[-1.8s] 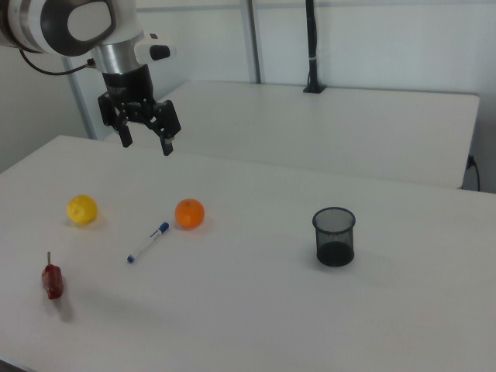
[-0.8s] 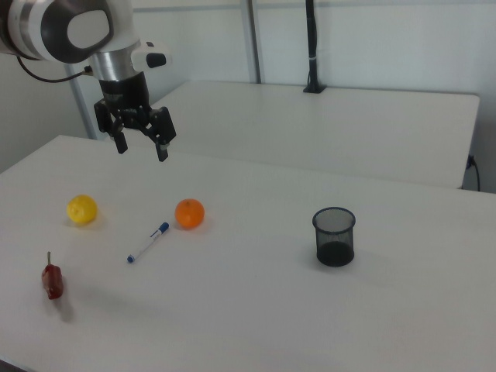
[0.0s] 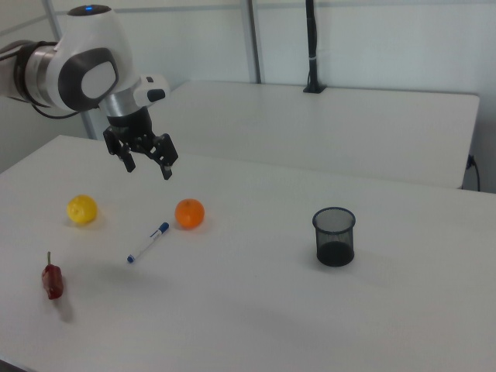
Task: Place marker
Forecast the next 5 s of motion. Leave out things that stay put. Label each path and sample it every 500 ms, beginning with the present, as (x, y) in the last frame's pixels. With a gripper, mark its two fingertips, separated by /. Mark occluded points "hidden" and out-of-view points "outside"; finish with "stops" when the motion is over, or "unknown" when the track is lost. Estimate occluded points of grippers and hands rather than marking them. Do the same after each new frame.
blue and white marker: (148, 243) (148, 243) (148, 243) (148, 243) (148, 243) (149, 243) (151, 244) (154, 222) (156, 196) (183, 173) (228, 152)
gripper: (168, 177)/(135, 170) (172, 193)/(142, 185) (172, 221)/(148, 214) (168, 235)/(146, 227) (164, 244)/(144, 237) (162, 248)/(145, 243) (156, 248)/(151, 247) (155, 240)/(150, 239) (157, 205)/(152, 203) (168, 171)/(163, 170) (216, 143)/(211, 141)

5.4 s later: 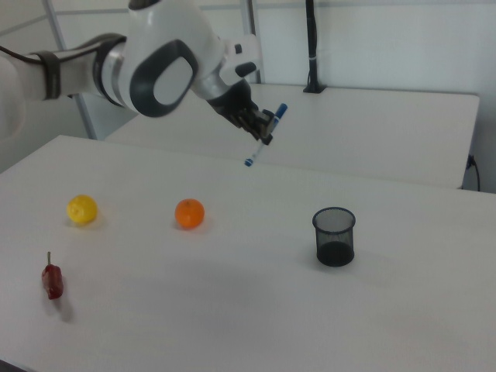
blue and white marker: (266, 135) (303, 154) (339, 173) (344, 191) (340, 208) (335, 226) stops
gripper: (267, 140)/(261, 138) (322, 159)/(317, 157) (350, 181)/(345, 179) (350, 198)/(345, 196) (346, 210)/(341, 208) (350, 213)/(336, 208) (357, 210)/(329, 200) (342, 192)/(311, 178) (280, 181)/(249, 164) (190, 154)/(161, 139) (164, 153)/(133, 142)

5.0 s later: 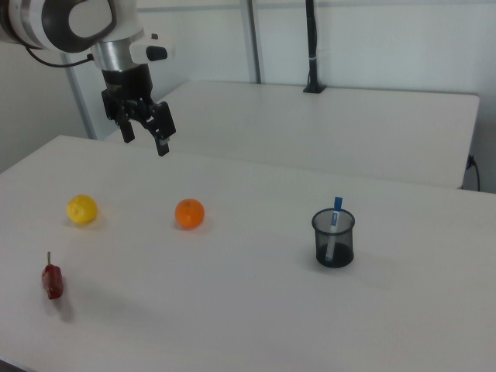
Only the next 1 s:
gripper: (164, 153)/(133, 142) (181, 153)/(145, 146) (184, 154)/(146, 147)

